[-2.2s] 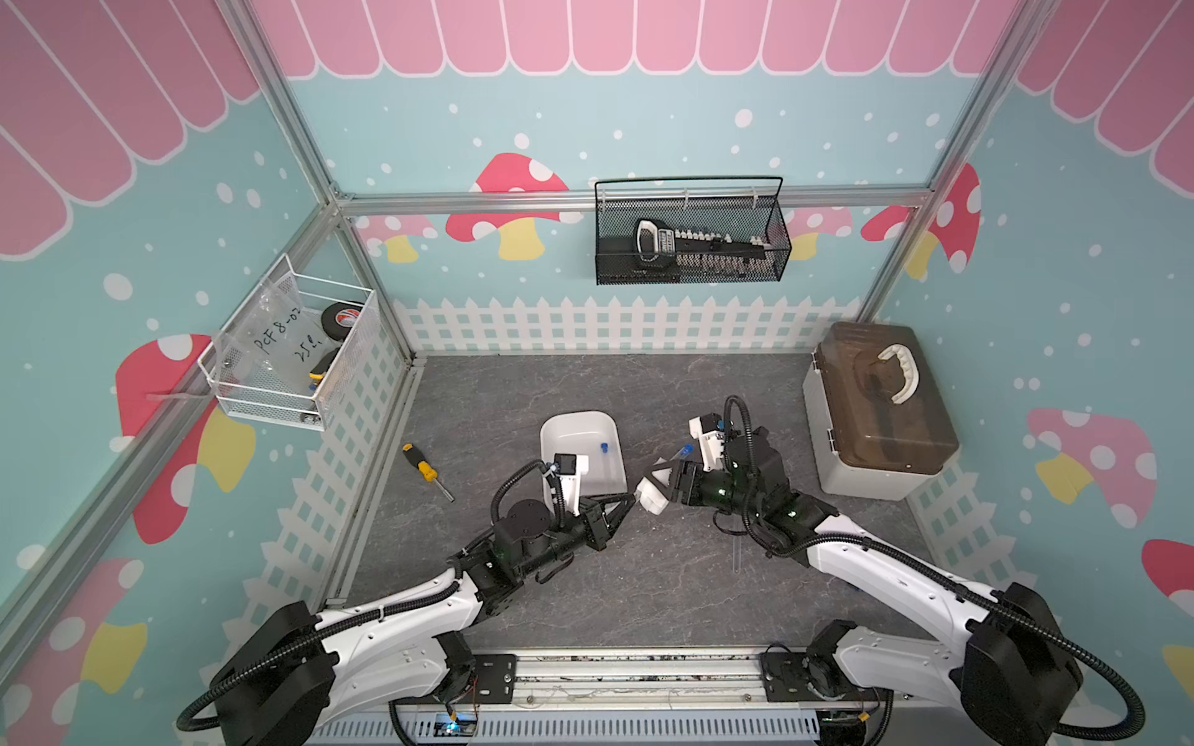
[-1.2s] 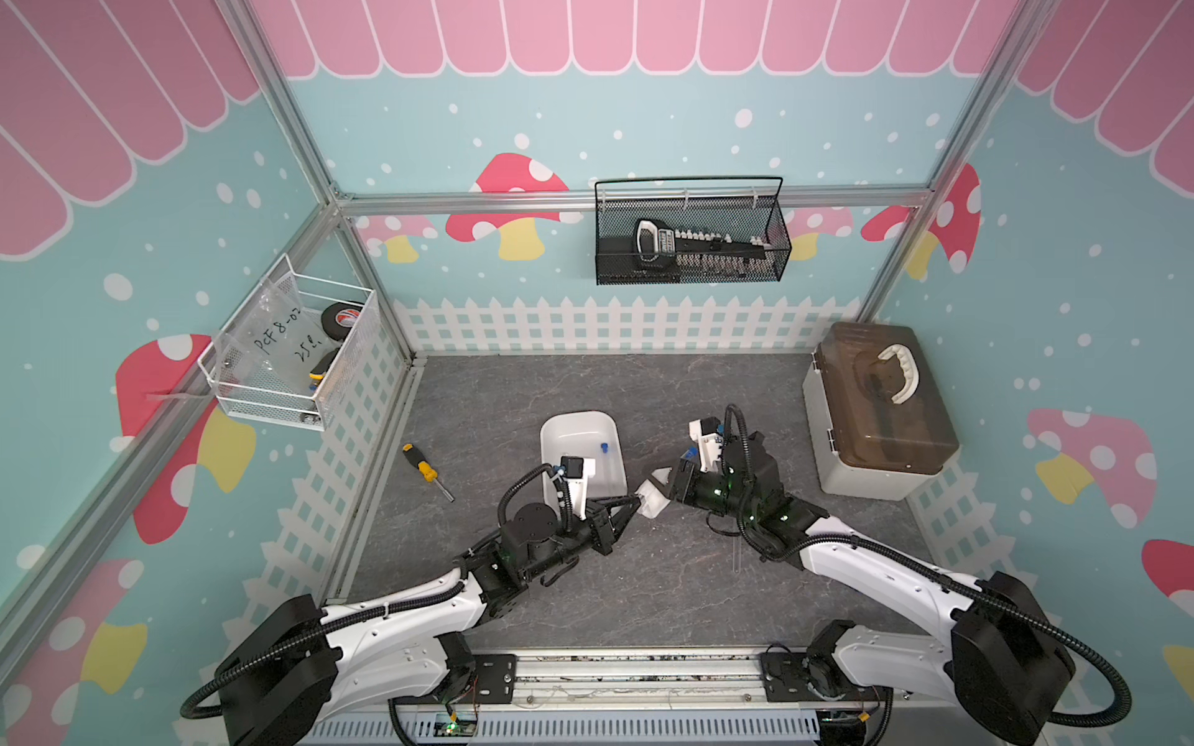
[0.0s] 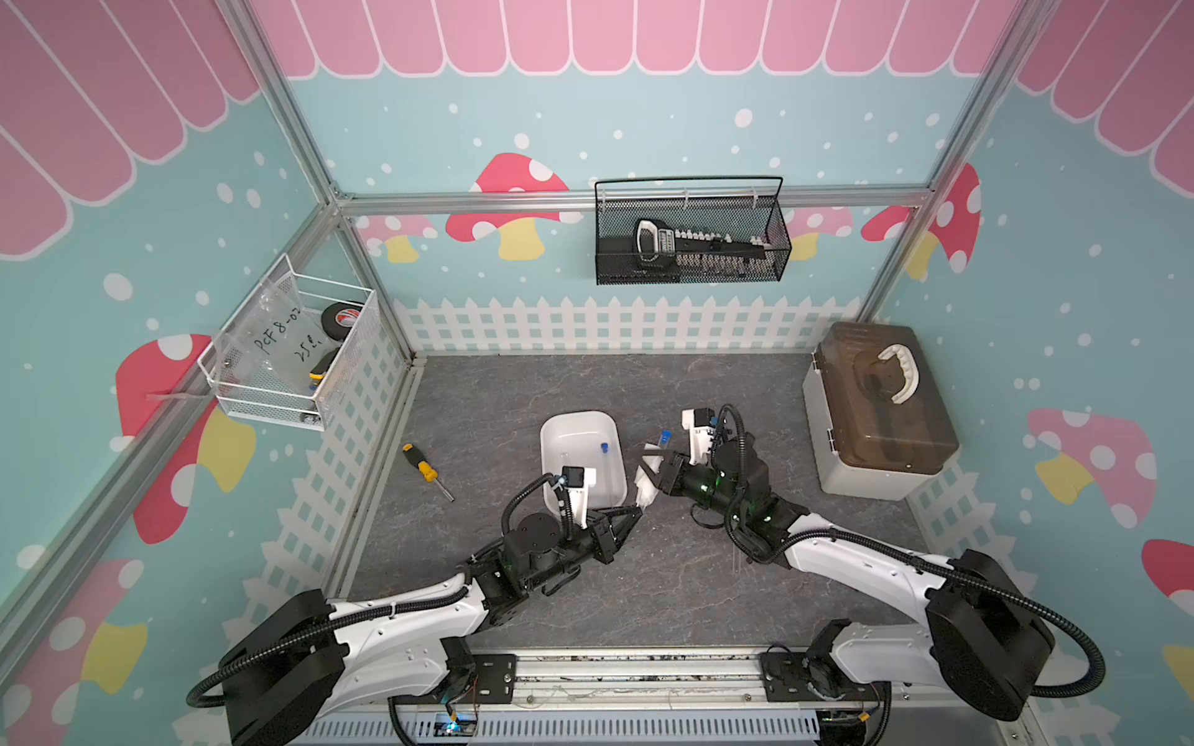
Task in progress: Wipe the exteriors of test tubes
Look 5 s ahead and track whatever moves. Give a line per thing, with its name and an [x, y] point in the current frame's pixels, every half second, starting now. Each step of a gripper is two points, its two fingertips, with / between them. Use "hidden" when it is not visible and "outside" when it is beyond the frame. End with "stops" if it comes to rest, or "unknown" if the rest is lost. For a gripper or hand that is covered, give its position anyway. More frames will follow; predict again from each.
blue-capped test tube: [651, 468] [645, 464] [662, 440] [646, 452] [647, 455] [644, 455] [647, 455] [647, 464] [643, 464] [638, 464] [633, 467]
robot's right gripper: [636, 454]/[644, 455] [623, 464]/[629, 464] [643, 434]/[648, 434] [627, 448]/[632, 448] [623, 452]/[628, 452] [623, 455]/[628, 455] [625, 455]/[630, 455] [635, 441]/[641, 440] [630, 439]/[639, 437] [643, 445]/[662, 442] [641, 477]/[660, 474]

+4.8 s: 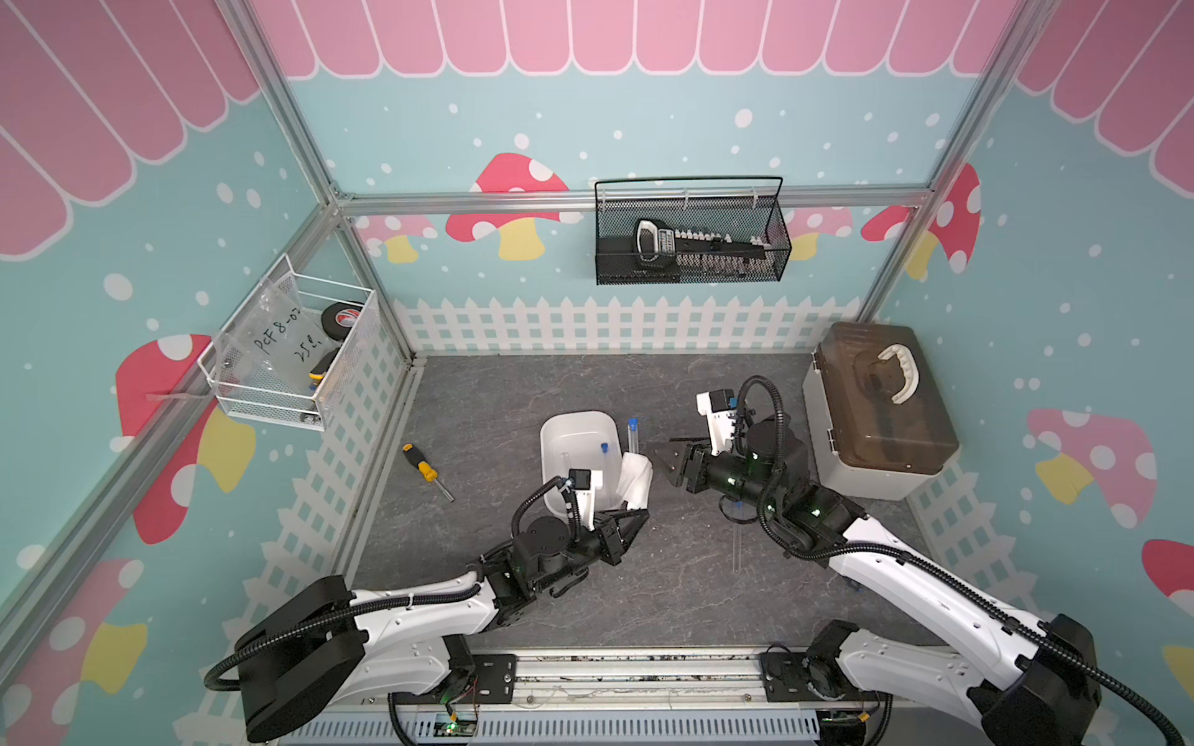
white wiping cloth: [634, 479] [632, 487] [632, 485] [638, 493] [631, 519] [631, 521] [631, 518] [631, 514] [631, 511] [631, 494] [633, 504]
blue-capped test tube: [634, 464] [634, 470] [636, 468] [639, 470] [629, 493] [629, 496] [631, 495] [632, 494] [632, 494] [632, 496] [635, 504]
robot's left gripper: [644, 513]/[647, 514] [642, 516]/[644, 517] [640, 516]/[649, 519] [577, 484]/[596, 488] [603, 464]/[622, 468] [616, 458]/[629, 463] [635, 461]/[637, 462] [633, 453]/[636, 454] [634, 454]/[637, 455] stops
robot's right gripper: [648, 448]/[667, 445] [625, 481]/[640, 479] [623, 478]/[627, 477] [627, 483]/[630, 482] [618, 511]/[621, 509] [617, 516]/[620, 514] [619, 514]/[622, 512] [617, 505]/[621, 502] [618, 502]/[622, 499] [616, 479]/[621, 476] [621, 498]/[626, 495]

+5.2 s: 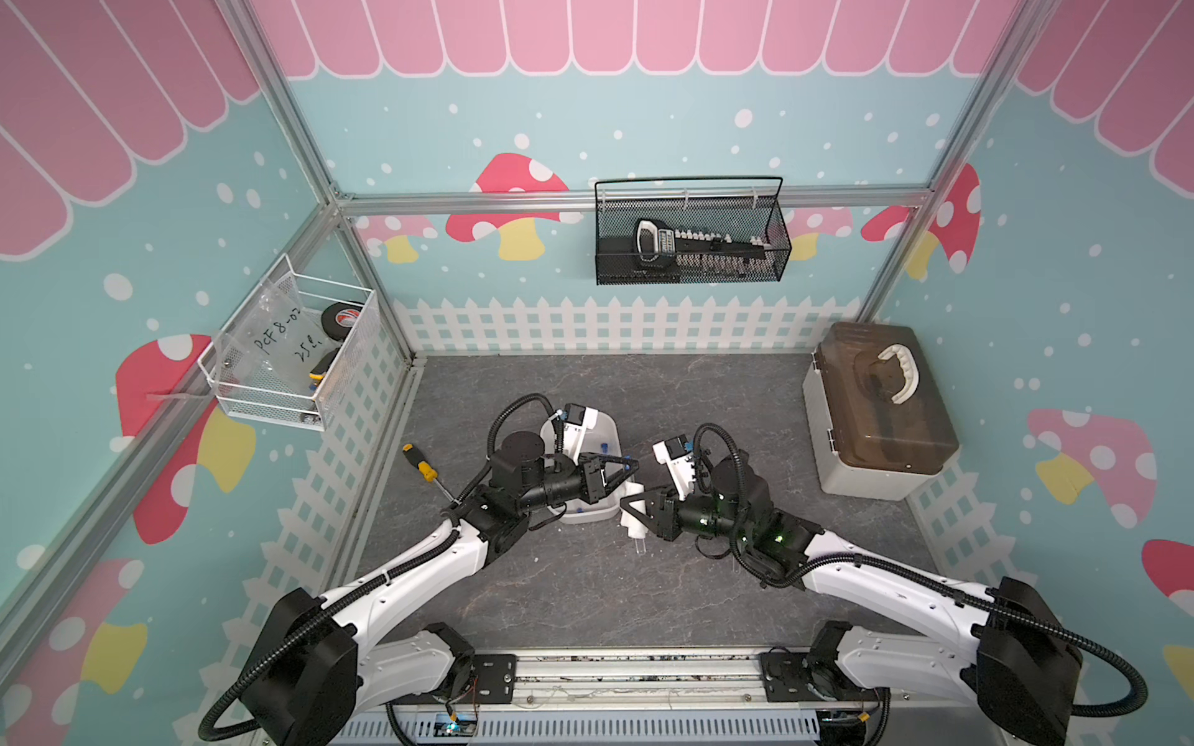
white wiping cloth: [634, 511] [629, 532] [623, 495] [628, 492] [642, 529] [664, 540] [675, 537] stops
blue-capped test tube: [636, 507] [629, 502] [620, 491] [615, 491] [608, 485] [600, 466] [602, 428] [594, 418] [580, 447] stops
robot's left gripper: [633, 463]/[636, 464] [626, 456]/[630, 457] [620, 445]/[624, 446] [620, 449]/[624, 449] [614, 445]/[618, 445] [582, 435]/[587, 434] [586, 430]/[590, 429] [576, 422]/[579, 422] [553, 452]/[557, 451] [575, 464]/[579, 464] [573, 464]/[579, 463]
robot's right gripper: [621, 503]/[625, 500] [618, 524]/[623, 522] [612, 474]/[617, 472] [610, 490]/[615, 487] [626, 543]/[630, 541] [657, 533]/[662, 531] [668, 530]/[673, 529] stops

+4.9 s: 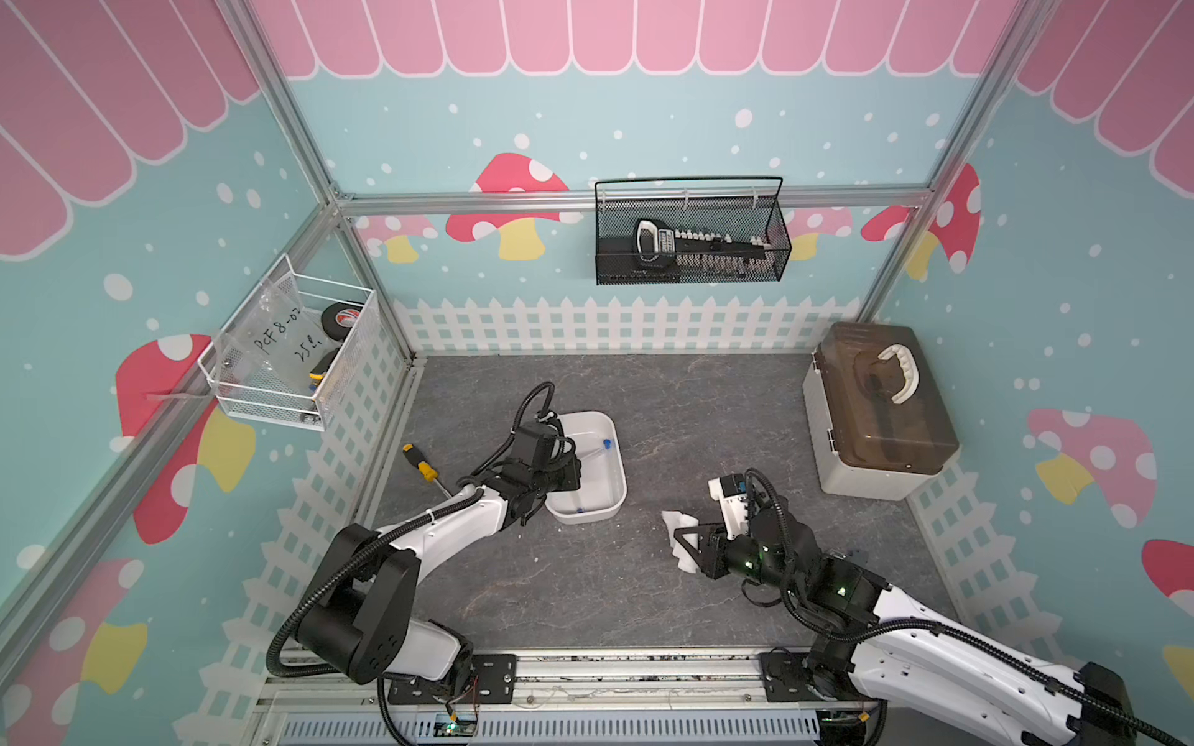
white wiping cloth: [681, 541] [681, 541] [681, 541] [682, 535] [684, 530] [688, 513] [714, 506] [731, 523] [741, 537] [730, 519] [720, 502]
robot's left gripper: [574, 464]/[579, 464] [574, 448]/[581, 450] [580, 464]/[586, 467] [586, 458]/[593, 462] [582, 437]/[591, 442] [579, 438]/[589, 443] [590, 471]/[602, 475] [605, 498]/[616, 501] [618, 504]/[628, 507] [625, 508]/[636, 511] [651, 531]/[661, 533]
robot's right gripper: [675, 533]/[680, 532] [676, 532]/[681, 531] [676, 533]/[681, 531] [676, 528]/[681, 527] [677, 523]/[682, 522] [678, 506]/[683, 506] [708, 495]/[715, 496] [731, 517]/[739, 518] [730, 529]/[745, 532] [723, 522]/[729, 523] [705, 486]/[711, 488]

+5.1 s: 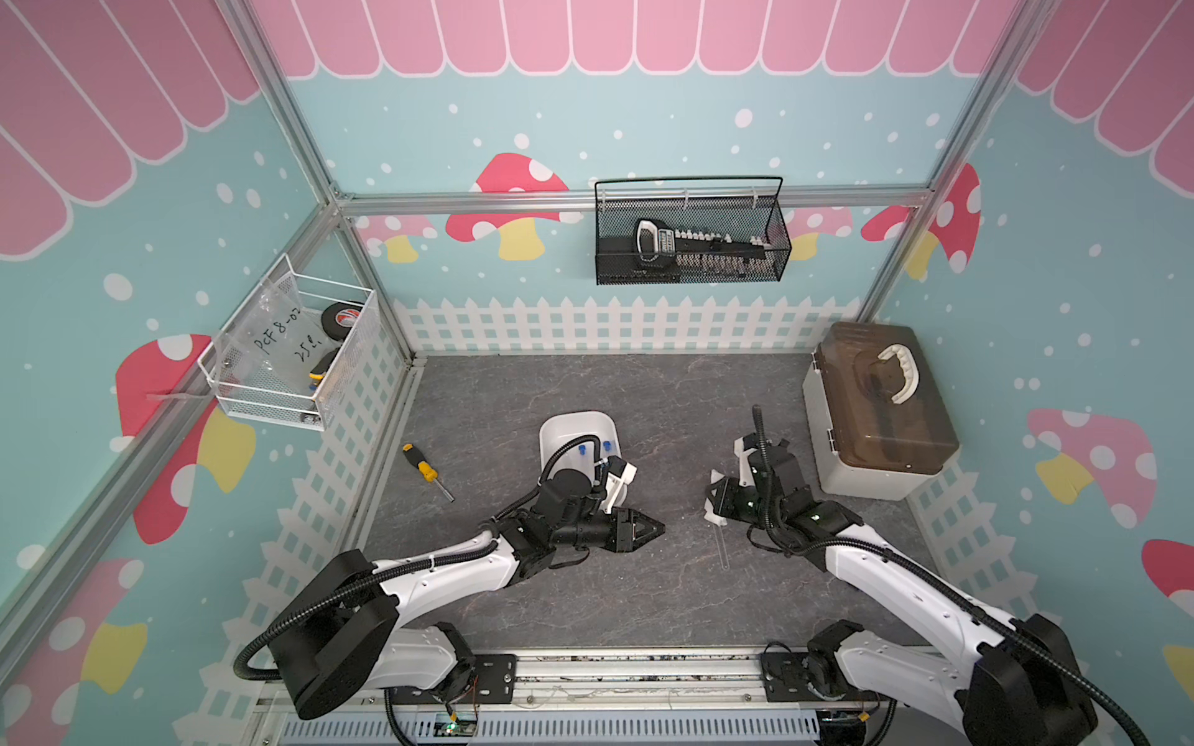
white wiping cloth: [718, 498] [734, 524] stops
blue-capped test tube: [720, 533] [715, 529] [716, 528] [718, 530] [718, 530] [702, 507] [686, 488] [685, 489] [685, 484] [675, 480] [661, 478]
robot's left gripper: [654, 528]/[664, 530] [651, 530]/[661, 531] [650, 530]/[660, 532] [650, 533]/[659, 534] [650, 534]/[659, 536] [654, 540]/[665, 541] [685, 533]/[694, 535] [697, 525]/[699, 526] [697, 522]/[698, 522] [688, 520]/[691, 520] [665, 518]/[668, 519]
robot's right gripper: [706, 490]/[712, 492] [722, 511]/[734, 512] [723, 502]/[746, 503] [706, 518]/[719, 518] [710, 517]/[715, 516] [691, 480]/[695, 481] [681, 468]/[684, 469] [683, 470]/[686, 471] [681, 469]/[689, 472] [695, 466]/[712, 472] [716, 509]/[739, 513]

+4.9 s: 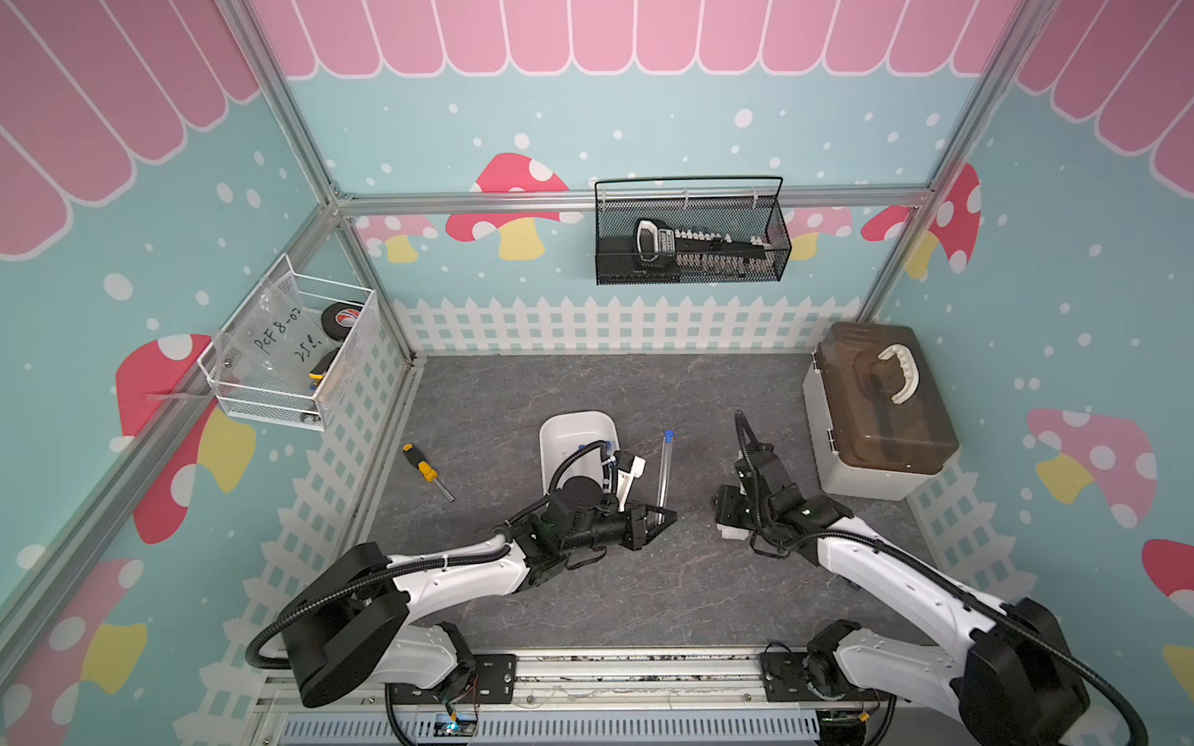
white wiping cloth: [733, 520] [731, 511] [714, 465] [683, 460] [664, 463] [665, 466] [663, 453] [663, 454] [659, 471] [659, 439] [657, 446]
robot's right gripper: [712, 501]/[736, 505] [726, 523]/[736, 524] [712, 471]/[717, 472] [661, 465]/[665, 465] [654, 480]/[660, 480] [650, 485]/[661, 485] [650, 458]/[658, 458] [645, 474]/[653, 473] [645, 479]/[651, 479] [648, 441]/[654, 441] [641, 467]/[647, 467]

